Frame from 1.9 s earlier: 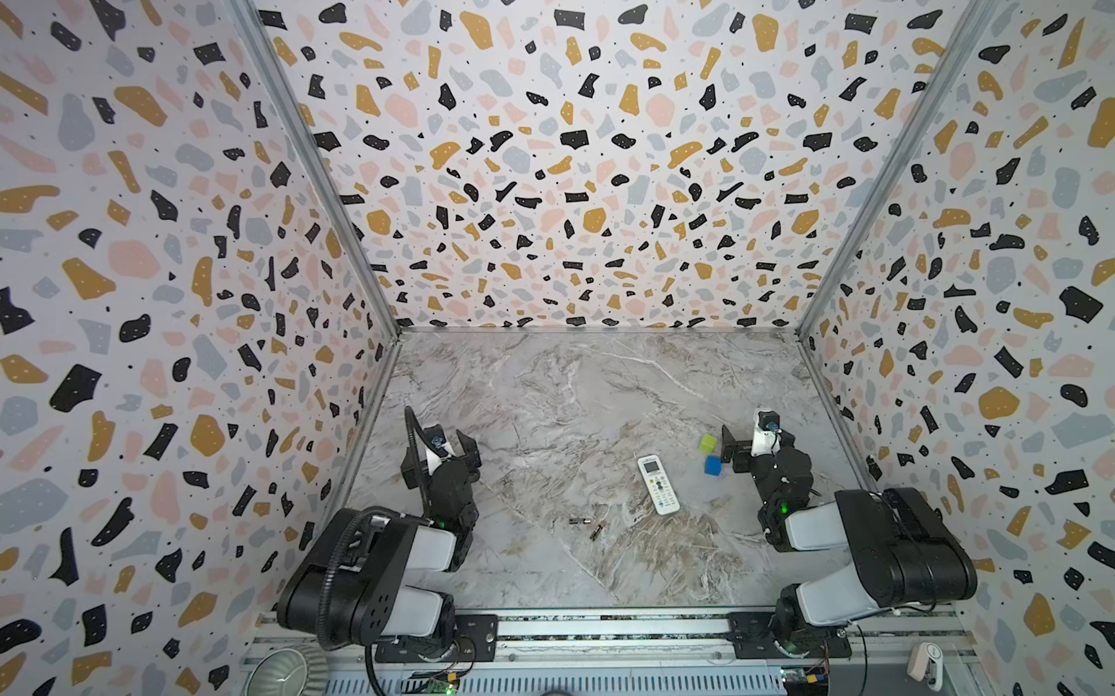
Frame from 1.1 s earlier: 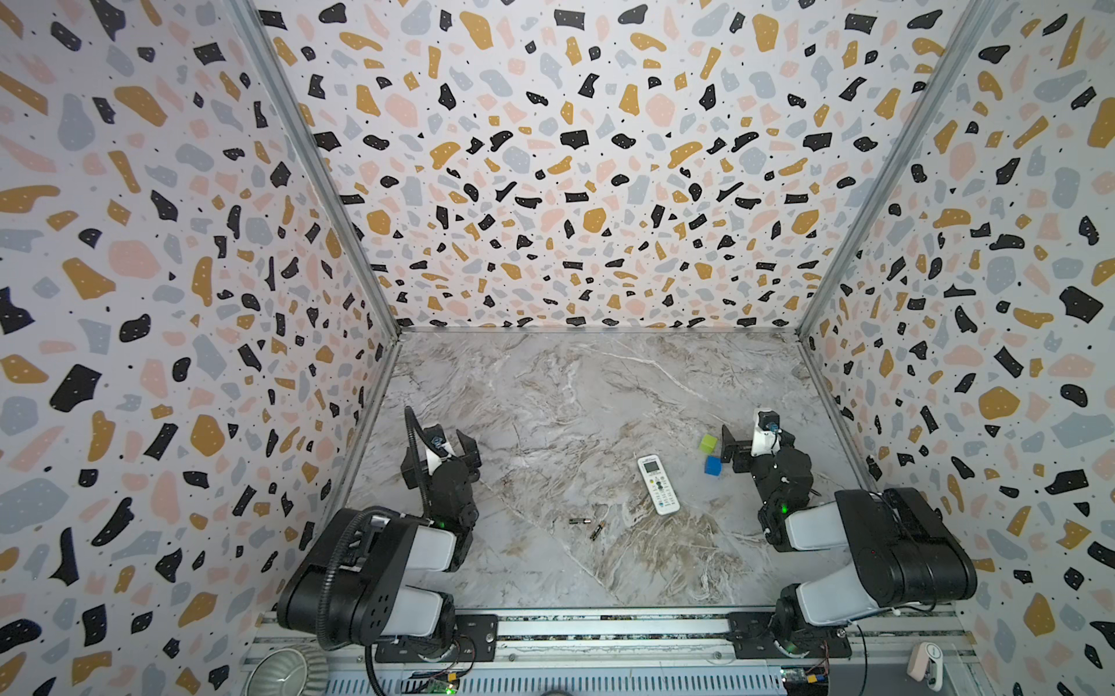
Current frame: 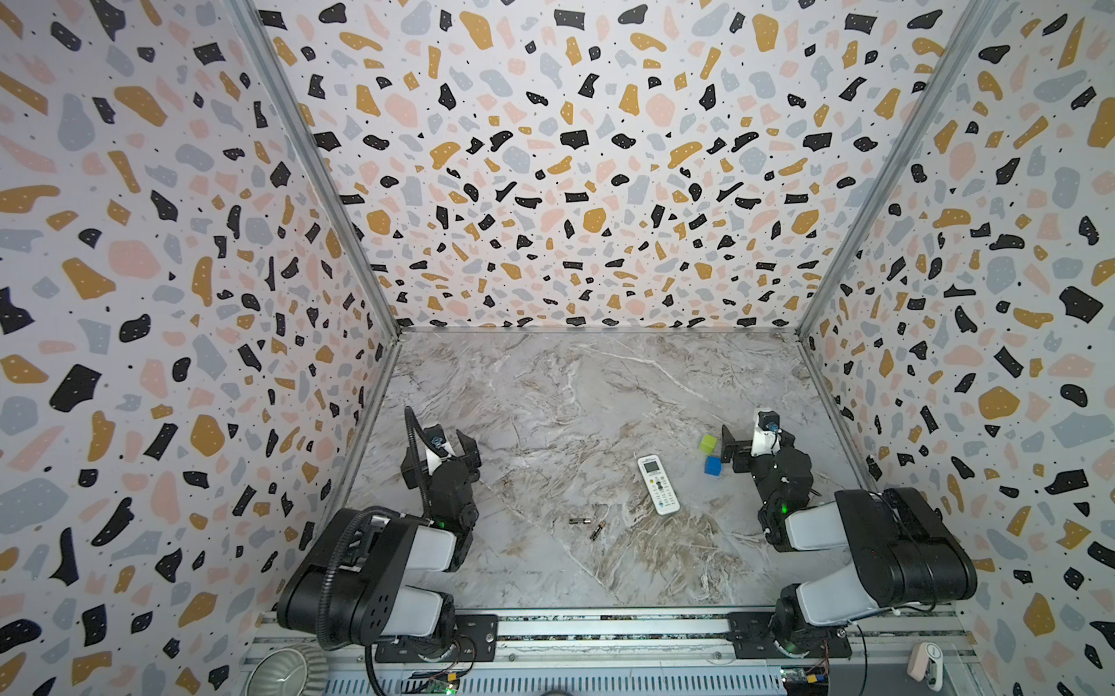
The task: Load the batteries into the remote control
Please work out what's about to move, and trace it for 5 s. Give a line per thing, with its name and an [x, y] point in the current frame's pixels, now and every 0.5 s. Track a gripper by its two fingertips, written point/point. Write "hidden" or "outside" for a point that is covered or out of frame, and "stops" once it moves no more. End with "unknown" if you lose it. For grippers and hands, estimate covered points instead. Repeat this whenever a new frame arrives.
white remote control: [657, 484] [657, 484] [657, 484] [657, 484] [657, 484] [655, 482] [654, 440] [641, 437] stops
robot's left gripper: [409, 449]/[455, 433] [408, 430]/[456, 413] [487, 420]/[530, 415] [552, 440]/[593, 448] [553, 436]/[595, 443] [547, 435]/[590, 444] [576, 421]/[614, 440] [616, 415]/[640, 447] [636, 424]/[653, 454] [641, 427]/[650, 445] [636, 416]/[651, 426]
robot's right gripper: [725, 427]/[768, 424] [712, 400]/[758, 398] [652, 458]/[690, 441] [645, 497]/[677, 478] [652, 504]/[680, 488] [656, 502]/[674, 491] [642, 461]/[658, 450] [638, 468]/[641, 450] [636, 480]/[633, 459] [636, 481]/[632, 459] [631, 468]/[640, 435]

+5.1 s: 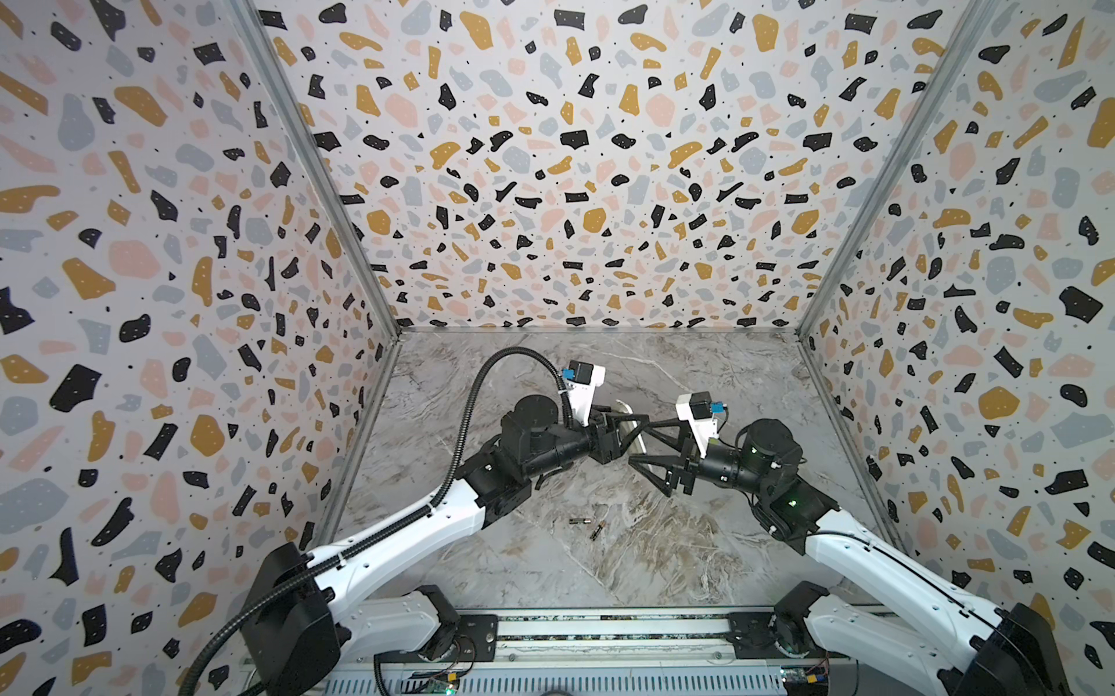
white remote control: [632, 433] [628, 435] [628, 436] [636, 440] [640, 444] [637, 449] [631, 451] [619, 451] [593, 480] [591, 492] [591, 492]
robot's left gripper: [630, 413]/[647, 419] [617, 413]/[635, 413] [615, 413]/[635, 411] [613, 400]/[643, 418] [627, 417]/[645, 442] [640, 422]/[649, 440] [646, 430]/[650, 439] [631, 419]/[637, 425] [600, 444]/[606, 446] [601, 462]/[607, 464] [603, 466]/[609, 467]
robot's right gripper: [629, 460]/[643, 429] [616, 457]/[632, 439] [618, 453]/[625, 446] [631, 457]/[635, 448] [629, 477]/[629, 465] [627, 485]/[625, 474] [626, 488]/[624, 476] [616, 498]/[621, 465] [615, 507]/[627, 470] [603, 515]/[607, 489] [599, 516]/[601, 491]

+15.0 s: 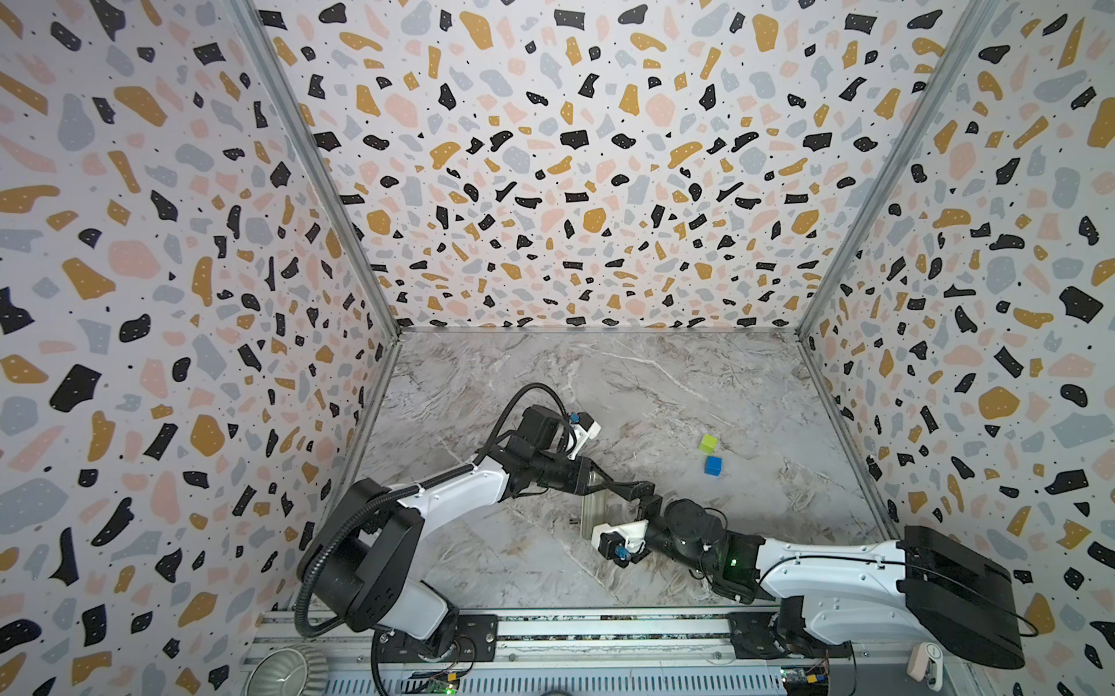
robot's right gripper: [596, 529]/[604, 483] [597, 534]/[603, 489] [597, 535]/[602, 490] [598, 529]/[605, 486] [600, 525]/[607, 483] [601, 523]/[609, 481] [602, 521]/[611, 480] [603, 519]/[613, 478] [603, 517]/[614, 476] [604, 513]/[615, 474] [608, 509]/[619, 470]

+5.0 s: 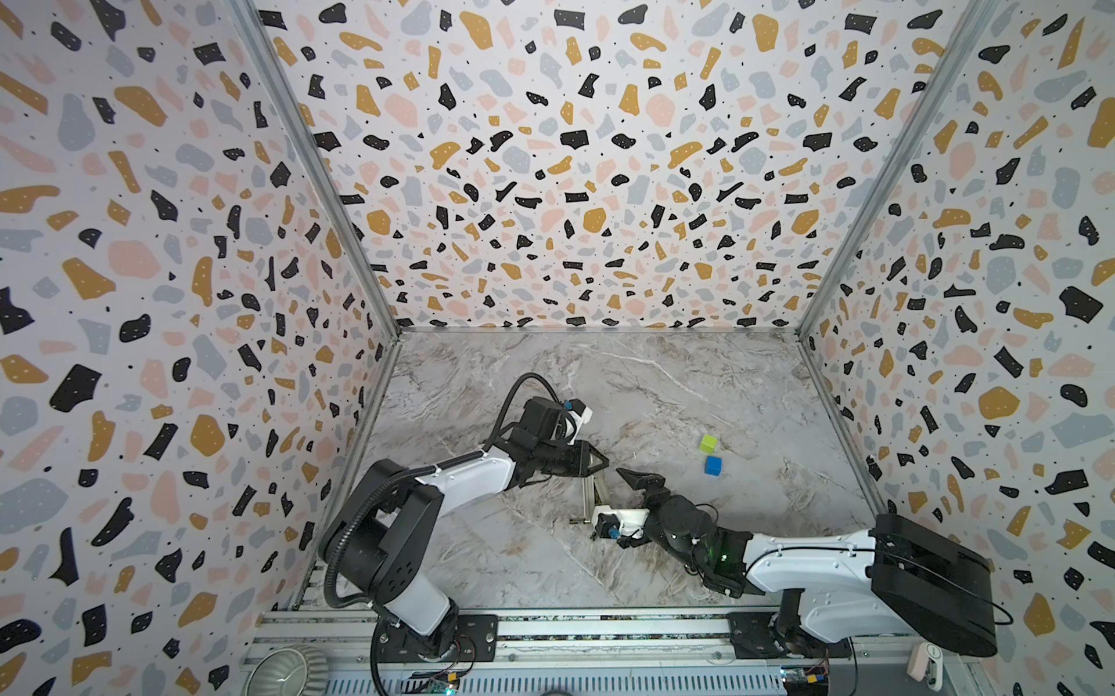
white remote control: [591, 487] [586, 477] [557, 469] [543, 476] [540, 478] [541, 477] [542, 477] [542, 477] [542, 477] [548, 482] [550, 482]
robot's left gripper: [601, 464]/[608, 464] [599, 454]/[606, 453] [560, 435]/[568, 434] [542, 444]/[550, 443] [535, 448]/[543, 448] [535, 445]/[543, 445] [535, 446]/[543, 445] [535, 445]/[543, 445] [537, 446]/[545, 446] [546, 451]/[553, 451] [547, 452]/[554, 453]
robot's right gripper: [608, 508]/[619, 469] [611, 504]/[623, 466] [597, 485]/[618, 447] [589, 517]/[615, 492] [592, 529]/[617, 511] [591, 532]/[613, 518] [593, 531]/[611, 520] [600, 535]/[609, 529] [611, 540]/[615, 537] [631, 565]/[635, 562] [632, 569]/[639, 562]

